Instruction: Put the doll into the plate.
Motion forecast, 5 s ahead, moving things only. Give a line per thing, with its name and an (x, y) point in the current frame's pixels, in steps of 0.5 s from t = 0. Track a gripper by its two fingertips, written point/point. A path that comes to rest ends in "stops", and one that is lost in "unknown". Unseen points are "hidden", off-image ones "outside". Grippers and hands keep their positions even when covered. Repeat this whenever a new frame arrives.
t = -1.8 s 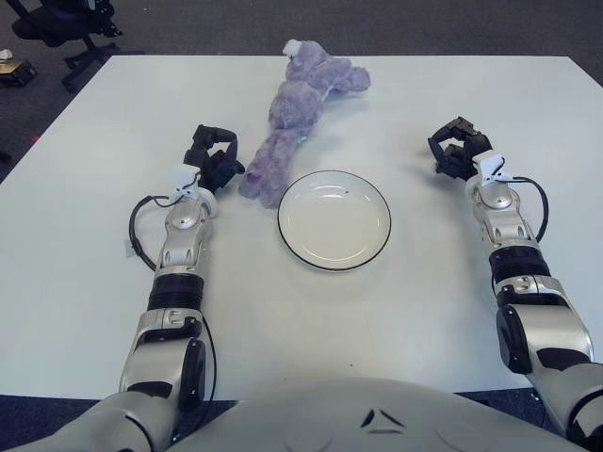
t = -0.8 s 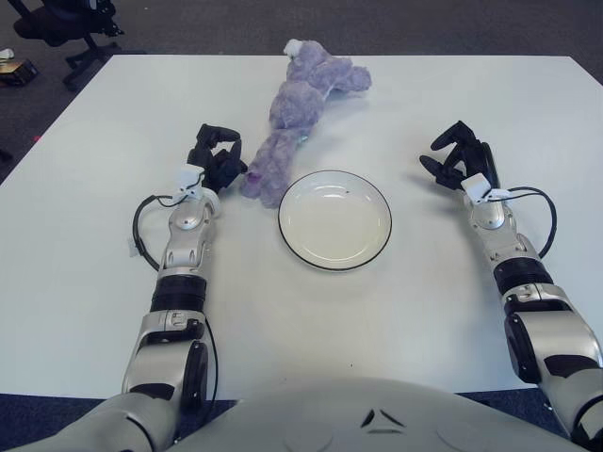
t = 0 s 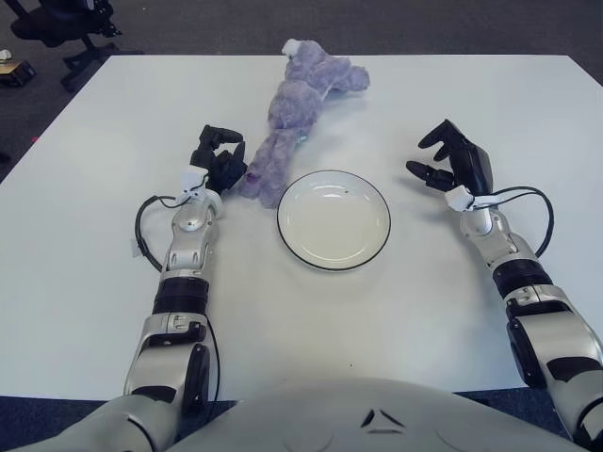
left gripper: (243, 143)/(241, 137) (244, 140)/(233, 125) (262, 125)/(238, 81) (281, 114)/(248, 47) (303, 116)/(274, 46) (323, 116)/(293, 41) (336, 122)/(309, 45) (340, 126)/(316, 52) (340, 129)/(319, 58) (334, 121)/(315, 53) (329, 121)/(310, 52)
right gripper: (407, 164)/(419, 146) (403, 164)/(415, 146) (401, 168)/(411, 149) (398, 171)/(408, 153) stops

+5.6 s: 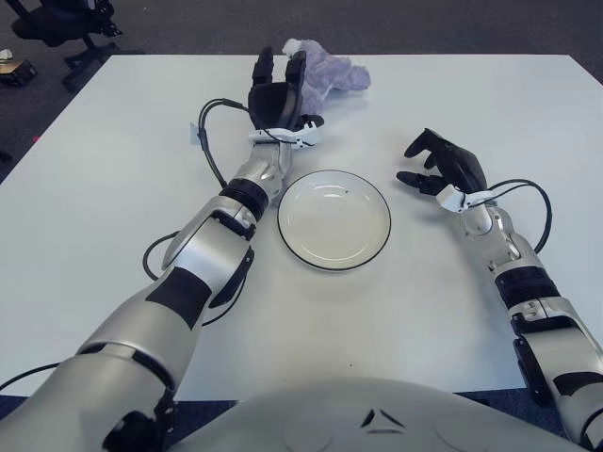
purple plush rabbit doll: (299, 113) (299, 113) (299, 113) (299, 114) (299, 115) (298, 116) (296, 117) (295, 118) (293, 120) (291, 121) (287, 121)
left gripper: (322, 121)/(303, 52) (318, 126)/(301, 60) (318, 129)/(304, 68) (319, 139)/(307, 81) (320, 144)/(309, 88) (319, 144)/(307, 89) (317, 143)/(303, 89) (315, 142)/(298, 89) (313, 142)/(298, 89) (308, 143)/(296, 91) (303, 143)/(291, 93)

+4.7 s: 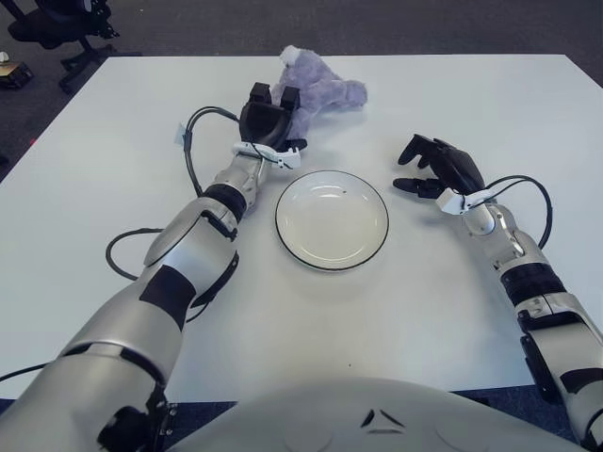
purple plush rabbit doll: (290, 121) (285, 121) (282, 121) (290, 133) (308, 148) (330, 170) (334, 177) stops
white plate with dark rim: (334, 220) (334, 220) (334, 220) (334, 220) (338, 226) (356, 250) (370, 268) stops
left gripper: (306, 143)/(296, 92) (301, 142)/(287, 94) (294, 137)/(282, 103) (285, 121)/(283, 103) (284, 107)/(291, 107) (293, 95)/(306, 108) (297, 89)/(309, 107) (298, 89)/(308, 107) (300, 89)/(307, 106) (302, 96)/(300, 104) (308, 107)/(300, 102)
right gripper: (394, 183)/(399, 163) (394, 183)/(399, 164) (394, 183)/(399, 164) (393, 183)/(398, 163) (393, 182)/(397, 161) (392, 181)/(397, 160) (393, 181)/(398, 159) (395, 180)/(400, 158) (397, 179)/(403, 158) (404, 173)/(414, 152) (409, 165)/(423, 144)

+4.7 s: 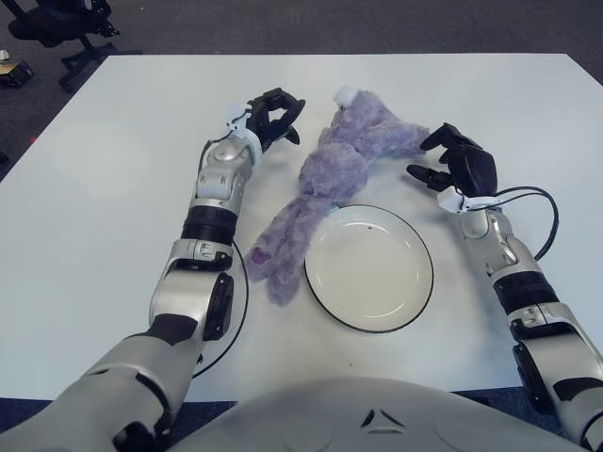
left gripper: (303, 102)/(296, 104) (311, 111)/(302, 101) (308, 136)/(300, 111) (301, 144)/(292, 114) (296, 152)/(286, 116) (296, 152)/(287, 116) (298, 152)/(288, 116) (300, 152)/(289, 117) stops
right gripper: (408, 169)/(421, 148) (410, 163)/(425, 142) (428, 142)/(447, 124) (427, 144)/(447, 116) (426, 146)/(443, 107) (428, 151)/(426, 94) (426, 151)/(415, 92) (417, 153)/(398, 90) (409, 160)/(385, 96) (400, 167)/(367, 105) (403, 161)/(359, 103)

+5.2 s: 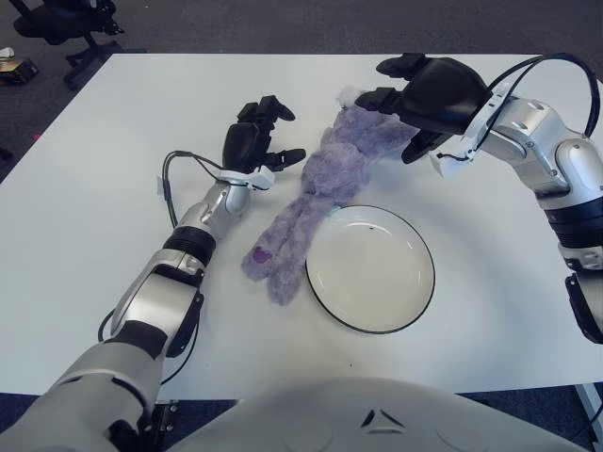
purple plush rabbit doll: (334, 177) (334, 177) (334, 177) (334, 177) (334, 177) (334, 177) (334, 176) (335, 173) (338, 169) (342, 165) (347, 164)
left gripper: (304, 153)/(294, 119) (304, 153)/(292, 120) (306, 153)/(293, 121) (308, 152)/(295, 120) (309, 151)/(296, 119) (310, 150)/(297, 119) (313, 150)/(299, 119) (311, 149)/(297, 119) (307, 145)/(291, 116) (306, 140)/(288, 112) (306, 139)/(287, 111)
right gripper: (404, 159)/(356, 103) (399, 165)/(349, 113) (399, 163)/(345, 114) (395, 166)/(341, 119) (392, 162)/(337, 116) (388, 160)/(335, 115) (383, 163)/(333, 118) (378, 162)/(332, 116) (376, 158)/(337, 112) (376, 153)/(344, 112) (379, 151)/(353, 113)

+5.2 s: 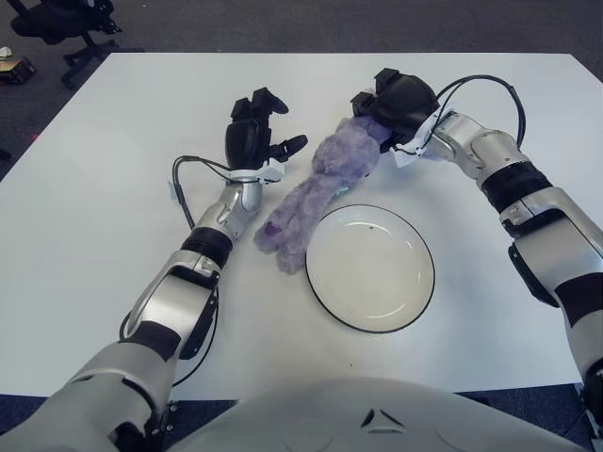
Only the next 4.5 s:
purple plush rabbit doll: (350, 163) (360, 162) (377, 157) (411, 150) (419, 139) (424, 134) (434, 125) (432, 134) (409, 156) (394, 154)
right gripper: (381, 150)/(356, 114) (391, 149)/(368, 115) (409, 140)/(382, 108) (437, 130)/(400, 102) (443, 118)/(406, 88) (448, 116)/(411, 85) (457, 108)/(418, 78) (452, 118)/(415, 89) (427, 142)/(400, 114) (413, 142)/(393, 114)

